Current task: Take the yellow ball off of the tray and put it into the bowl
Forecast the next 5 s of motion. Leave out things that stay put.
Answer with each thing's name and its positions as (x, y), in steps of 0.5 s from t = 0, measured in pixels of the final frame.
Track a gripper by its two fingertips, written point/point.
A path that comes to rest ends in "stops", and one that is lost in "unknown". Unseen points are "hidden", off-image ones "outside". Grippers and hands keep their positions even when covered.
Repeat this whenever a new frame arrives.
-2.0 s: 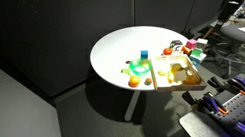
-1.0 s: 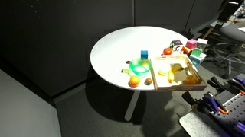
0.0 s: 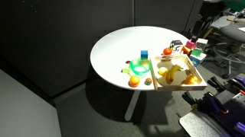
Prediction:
gripper: (202, 37)/(194, 43) (192, 45)/(185, 51) (189, 50)/(183, 57) (188, 51)/(182, 58) (180, 57)/(176, 64) (173, 59)/(172, 68) (167, 61)/(167, 69) (164, 63)/(164, 72) (162, 65)/(163, 73) (161, 68)/(161, 73) (161, 68)/(160, 73)

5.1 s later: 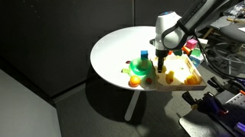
yellow ball: (162, 69) (157, 66) (153, 63) (148, 62) (143, 66) (138, 70) stops
gripper: (160, 67)/(160, 72) (157, 63)/(156, 67) (152, 62)/(150, 66) (148, 59)/(145, 63) (146, 56)/(143, 62) (149, 55)/(144, 61) (155, 53)/(150, 59) (168, 51)/(161, 56) (180, 47)/(171, 52) (191, 45)/(181, 52) (199, 42)/(187, 49)

